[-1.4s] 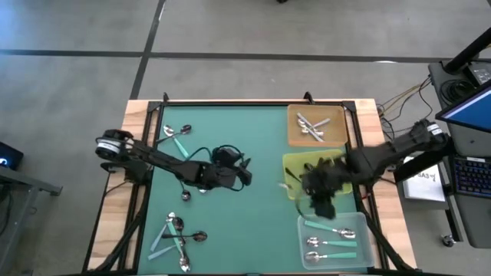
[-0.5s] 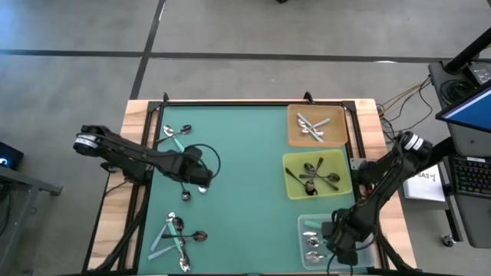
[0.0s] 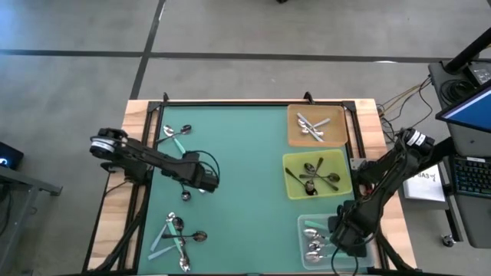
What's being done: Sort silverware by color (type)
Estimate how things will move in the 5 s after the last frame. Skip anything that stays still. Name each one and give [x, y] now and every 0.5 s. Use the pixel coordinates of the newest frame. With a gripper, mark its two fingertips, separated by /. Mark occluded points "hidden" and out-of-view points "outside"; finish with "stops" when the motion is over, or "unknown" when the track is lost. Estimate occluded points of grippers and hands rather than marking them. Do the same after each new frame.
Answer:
clear plastic tray: [335, 241] [335, 241] [335, 241] [335, 241] [331, 234] [328, 227] stops
green-handled spoon: [328, 238] [328, 238] [328, 238] [328, 238] [324, 230] [321, 222] stops
green-handled spoon: [331, 229] [331, 229] [331, 229] [331, 229] [326, 219] [322, 210] stops
green-handled spoon: [332, 245] [332, 245] [332, 245] [332, 245] [330, 238] [327, 230] stops
green-handled spoon: [330, 256] [330, 256] [330, 256] [330, 256] [328, 249] [326, 241] stops
small blue-handled spoon: [196, 177] [196, 177] [196, 177] [196, 177] [230, 174] [265, 171] [275, 170] [285, 156] hidden hidden hidden
robot's left gripper: [187, 169]/[193, 170] [190, 172]/[197, 173] [194, 175]/[197, 175] [205, 173]/[206, 173] [246, 164]/[246, 165] [268, 169]/[268, 170] [277, 170]/[278, 170] [277, 166]/[279, 169] [267, 160]/[269, 163] [219, 151]/[221, 154] [197, 163]/[200, 165]
robot's right gripper: [356, 244]/[355, 229] [356, 241]/[354, 228] [355, 241]/[353, 228] [344, 234]/[342, 221] [297, 205]/[301, 194] [279, 177]/[284, 168] [275, 161]/[281, 154] [278, 158]/[278, 157] [305, 117]/[306, 116] [314, 116]/[316, 113] [313, 117]/[317, 112]

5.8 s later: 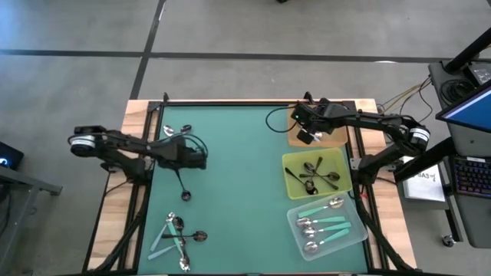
green-handled spoon: [176, 141] [177, 140] [179, 136] [184, 138] [188, 142] [191, 145] [243, 130] [261, 125] [272, 130] [281, 147] [302, 184]
black spoon: [175, 134] [176, 134] [180, 131] [183, 131] [193, 138] [204, 146] stops
robot's left gripper: [186, 153]/[189, 152] [183, 151]/[186, 151] [181, 152]/[185, 151] [185, 155]/[188, 154] [177, 164]/[180, 164] [187, 159]/[190, 160] [237, 146]/[240, 147] [258, 142]/[261, 143] [265, 145]/[268, 146] [263, 141]/[271, 147] [223, 145]/[229, 150]
robot's right gripper: [310, 122]/[313, 117] [310, 122]/[313, 117] [310, 122]/[313, 117] [314, 124]/[317, 119] [315, 130]/[318, 125] [312, 132]/[315, 127] [287, 143]/[289, 139] [268, 135]/[270, 131] [266, 125]/[269, 122] [275, 124]/[275, 124] [312, 181]/[312, 181]

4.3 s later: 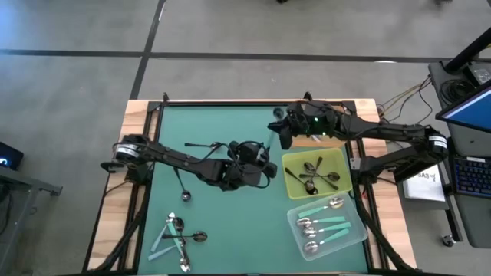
green-handled spoon: [272, 132] [294, 169] [315, 206] [328, 228] stops
black spoon: [182, 185] [182, 185] [182, 185] [182, 185] [181, 184] [180, 184] [203, 181] [231, 178] [248, 172] [259, 165] [260, 165]
robot's left gripper: [264, 143]/[269, 146] [242, 141]/[250, 146] [211, 153]/[217, 158] [193, 184]/[198, 189] [183, 191]/[190, 192] [181, 188]/[187, 187] [188, 189]/[188, 189] [229, 184]/[229, 184] [260, 179]/[260, 179] [259, 167]/[259, 167] [260, 166]/[260, 166]
robot's right gripper: [268, 125]/[268, 124] [300, 154]/[300, 153] [322, 208]/[322, 208] [323, 218]/[323, 214] [324, 221]/[322, 211] [324, 221]/[322, 211] [325, 221]/[323, 213] [313, 215]/[313, 208] [290, 191]/[292, 182] [271, 164]/[275, 156] [268, 145]/[272, 139]

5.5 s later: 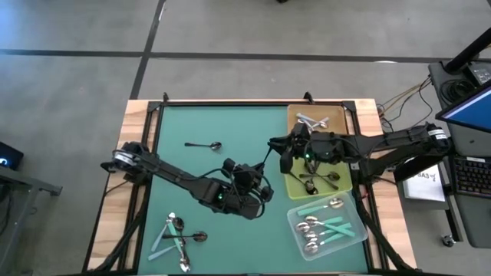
black spoon: [262, 165] hidden hidden hidden [327, 176] stops
black spoon: [186, 236] [186, 236] [186, 236] [186, 236] hidden hidden hidden [186, 236] [196, 230] [229, 191] [257, 173]
robot's left gripper: [263, 163]/[263, 163] [262, 159]/[265, 161] [232, 160]/[236, 163] [201, 198]/[204, 201] [193, 235]/[194, 240] [193, 238]/[194, 242] [191, 237]/[191, 242] [191, 235]/[191, 236] [202, 232]/[202, 232] [234, 183]/[234, 183] [268, 163]/[268, 163]
robot's right gripper: [269, 142]/[270, 139] [280, 142]/[281, 142] [311, 168]/[311, 168] [315, 171]/[315, 169] [315, 174]/[316, 167] [314, 174]/[316, 167] [314, 174]/[316, 167] [314, 174]/[315, 167] [311, 174]/[313, 168] [279, 177]/[280, 173] [272, 180]/[273, 172]

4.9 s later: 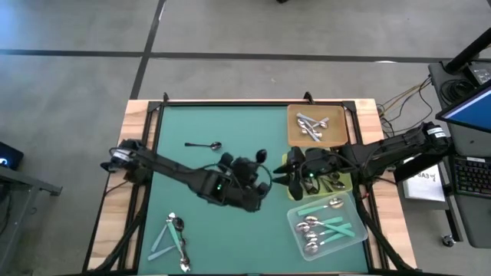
black spoon: [254, 173] [271, 172] [280, 167] [290, 161] [307, 170] [323, 172] stops
robot's left gripper: [259, 163]/[259, 163] [277, 162]/[277, 162] [279, 160]/[279, 160] [279, 158]/[281, 160] [258, 167]/[261, 170] [214, 174]/[215, 177] [197, 205]/[199, 207] [179, 239]/[182, 240] [176, 242]/[181, 243] [172, 242]/[177, 242] [175, 237]/[181, 237]
robot's right gripper: [273, 180]/[274, 173] [270, 173]/[272, 165] [270, 168]/[270, 165] [273, 163]/[273, 163] [308, 171]/[308, 171] [321, 178]/[321, 178] [325, 180]/[326, 174] [323, 179]/[325, 170] stops

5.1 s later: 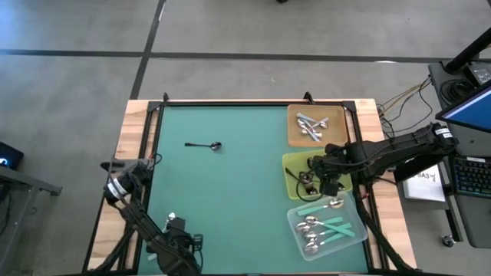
green-handled spoon: hidden hidden hidden hidden [212, 205] [232, 188] [259, 168] [261, 164] [266, 155] [274, 149] [280, 146]
robot's left gripper: [174, 236]/[179, 237] [170, 235]/[179, 235] [173, 236]/[176, 236] [165, 231]/[167, 231] [200, 209]/[202, 209] [234, 178]/[237, 179] [261, 158]/[263, 159] [259, 154]/[261, 155] [271, 143]/[273, 144] [278, 136]/[280, 137] [281, 137]/[283, 138]
robot's right gripper: [320, 178]/[322, 170] [319, 178]/[321, 170] [319, 178]/[320, 170] [318, 179]/[319, 170] [316, 179]/[318, 170] [304, 180]/[305, 172] [299, 188]/[301, 180] [285, 169]/[288, 162] [278, 149]/[282, 143] [277, 148]/[280, 142] [276, 145]/[277, 141]

